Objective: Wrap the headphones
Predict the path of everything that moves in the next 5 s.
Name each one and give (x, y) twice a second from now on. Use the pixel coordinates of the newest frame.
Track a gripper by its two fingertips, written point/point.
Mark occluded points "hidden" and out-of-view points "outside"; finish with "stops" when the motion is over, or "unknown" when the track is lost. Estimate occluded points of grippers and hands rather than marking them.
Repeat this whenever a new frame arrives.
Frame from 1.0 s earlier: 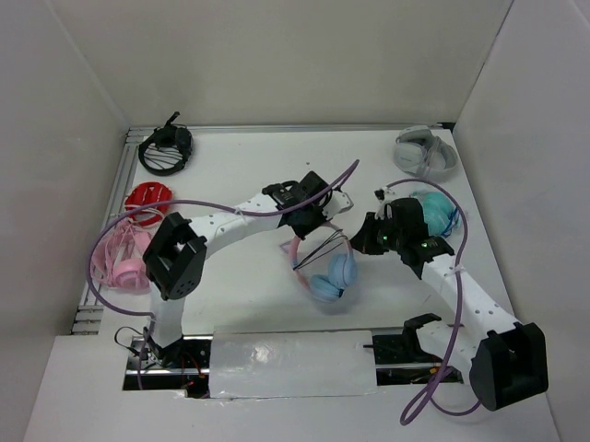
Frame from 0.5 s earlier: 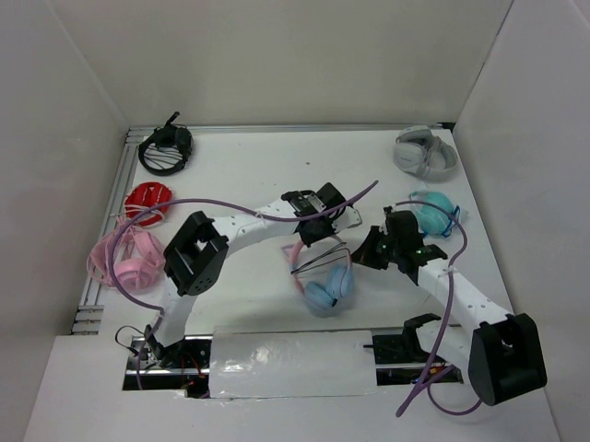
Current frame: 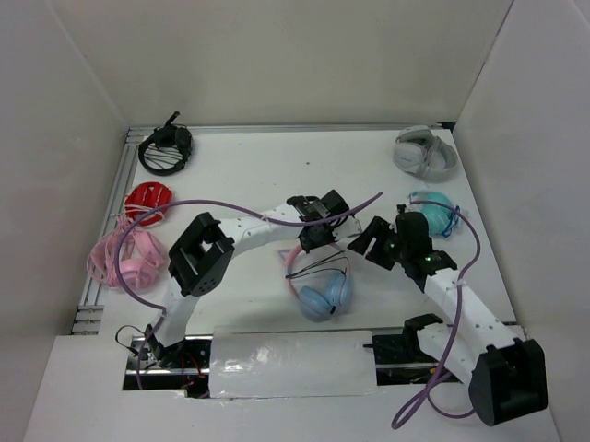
pink and blue cat-ear headphones: (319, 280) (319, 279) (318, 279) (319, 278) (325, 272) (345, 263) (376, 258) (409, 259) (434, 266) (437, 276) (437, 282)
robot's left gripper: (308, 242)/(309, 247) (311, 241)/(312, 245) (311, 242)/(312, 247) (315, 241)/(316, 245) (328, 218)/(337, 245) (298, 182)/(320, 204) (293, 195)/(315, 214) (292, 193)/(314, 211) (290, 193)/(313, 210) (291, 193)/(313, 211) (290, 199)/(313, 216)
robot's right gripper: (349, 246)/(366, 256) (338, 257)/(355, 261) (327, 258)/(341, 259) (337, 259)/(343, 258) (343, 257)/(348, 257) (367, 253)/(372, 256) (398, 259)/(402, 265) (431, 264)/(434, 272) (455, 273)/(458, 282) (459, 265)/(464, 298) (446, 245)/(460, 277)

